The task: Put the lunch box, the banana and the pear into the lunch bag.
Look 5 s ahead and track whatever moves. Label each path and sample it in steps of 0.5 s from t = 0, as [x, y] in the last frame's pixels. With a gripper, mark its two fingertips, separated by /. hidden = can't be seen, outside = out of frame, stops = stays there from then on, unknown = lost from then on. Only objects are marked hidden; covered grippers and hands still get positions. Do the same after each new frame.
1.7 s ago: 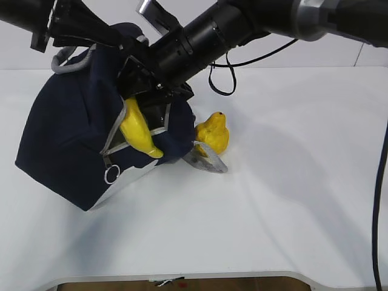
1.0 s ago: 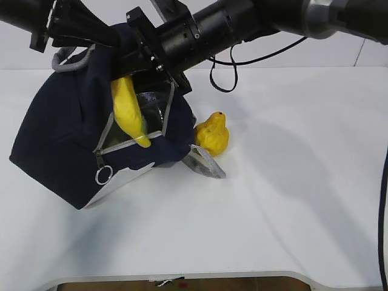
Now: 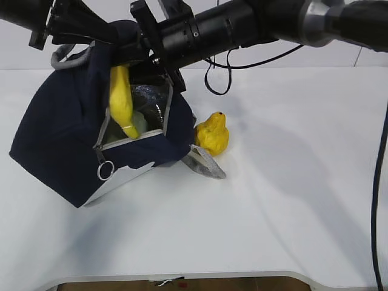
yellow banana: [122, 101] [123, 99] [126, 99] [127, 105] [122, 111] [118, 117] [116, 120] stops
robot's left gripper: [119, 43]/[119, 42] [118, 39]/[118, 39] [118, 41]/[118, 41] [118, 43]/[118, 43] [117, 45]/[117, 45] [91, 65]/[91, 65] [82, 75]/[83, 74] stops
robot's right gripper: [105, 61]/[116, 75] [106, 56]/[116, 71] [107, 54]/[125, 77] [113, 68]/[134, 89] [127, 70]/[150, 86] [189, 82]/[214, 81] [206, 85]/[232, 82] [202, 109]/[227, 108] [203, 119]/[226, 117] [204, 120]/[225, 118] [207, 123]/[222, 122]

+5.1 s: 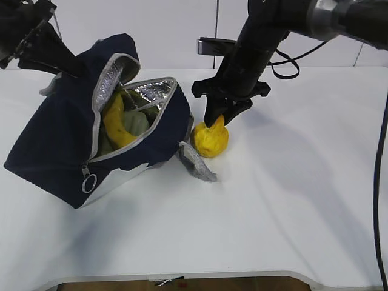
navy lunch bag: [94, 127] [94, 127] [94, 127] [95, 128] [96, 128] [96, 128] [96, 128] [96, 128] [96, 128] [95, 129] [116, 120]
yellow banana: [116, 121] [116, 121] [116, 121] [115, 122] [114, 122] [114, 122] [113, 122] [113, 122] [113, 122] [113, 122] [125, 122]
yellow pear: [211, 136] [176, 108] [150, 89] [152, 101] [154, 114] [156, 116] [158, 116] [158, 116] [159, 117] [160, 122] [167, 108]
robot's right gripper: [208, 123]/[220, 122] [210, 77]/[222, 77] [151, 79]/[163, 84] [130, 86]/[155, 96] [131, 65]/[157, 76] [166, 73]/[191, 75] [199, 92]/[225, 92] [194, 114]/[220, 117] [179, 125]/[204, 131] [174, 137]/[193, 143] [185, 121]/[186, 121]

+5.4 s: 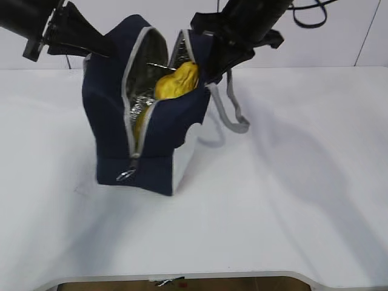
navy lunch bag: [149, 106] [175, 111] [175, 118] [173, 119] [172, 119] [172, 119] [175, 119] stops
yellow pear: [177, 84] [187, 93] [181, 107] [177, 109] [173, 112] [172, 112] [175, 116] stops
robot's left gripper: [116, 55]/[116, 55] [143, 55]/[143, 54] [167, 77]/[167, 77] [164, 75]/[165, 74] [142, 80]/[150, 70] [116, 41]/[124, 31] [50, 15]/[62, 11] outside outside stops
robot's right gripper: [215, 69]/[216, 69] [231, 70]/[232, 70] [221, 74]/[222, 74] [197, 72]/[206, 75] [188, 67]/[209, 73] [191, 52]/[213, 56] [234, 26]/[257, 22] [239, 60]/[261, 46] [275, 176]/[288, 148] [207, 206]/[221, 179] [187, 249]/[205, 229]

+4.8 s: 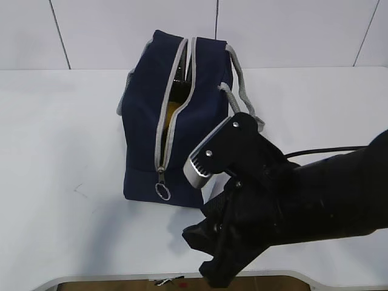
robot's right gripper: [187, 242]/[204, 218] [184, 236]/[205, 221] [182, 239]/[201, 220] [234, 219]/[251, 197] [193, 169]/[212, 151] [167, 219]/[185, 195] [160, 218]/[179, 201] [163, 217]/[183, 205] [154, 216]/[174, 204] [150, 209]/[170, 197] [152, 207]/[171, 196]

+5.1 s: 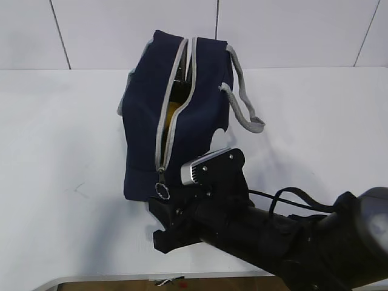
navy lunch bag: [175, 119] [175, 119] [175, 119] [175, 119] [178, 118] [178, 115] [176, 112] [174, 109] [173, 108] [171, 109] [170, 109]
robot's left gripper: outside outside outside outside outside outside outside outside/[7, 9] [34, 97]/[46, 99] [63, 132]/[74, 137] [91, 151]/[100, 158]
robot's right gripper: [151, 206]/[170, 196] [155, 203]/[167, 197] [165, 197]/[166, 196] [158, 199]/[159, 199] [165, 180]/[166, 180] [164, 133]/[165, 132] [166, 81]/[167, 81] [164, 56]/[165, 55] [155, 62]/[156, 61] stops

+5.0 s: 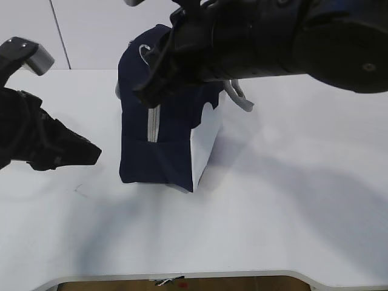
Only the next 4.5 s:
navy lunch bag: [170, 109] [169, 109] [169, 109] [170, 110] [164, 113] [164, 114] [164, 113] [164, 112] [165, 116] [167, 121]
robot's left gripper: [91, 151]/[100, 158] [110, 117]/[126, 129] [127, 121]/[142, 131] [135, 129]/[135, 129] [128, 136]/[128, 136] [124, 136]/[124, 136] [122, 136]/[122, 136] [120, 136]/[120, 136] [120, 137]/[120, 137] [118, 139]/[125, 145]
robot's right gripper: [153, 60]/[154, 60] [152, 60]/[153, 59] [152, 60]/[153, 59] [151, 58]/[152, 58] [147, 39]/[148, 38] [164, 13]/[165, 12] [180, 0]/outside outside [203, 16]/[204, 15] [210, 26]/[211, 26]

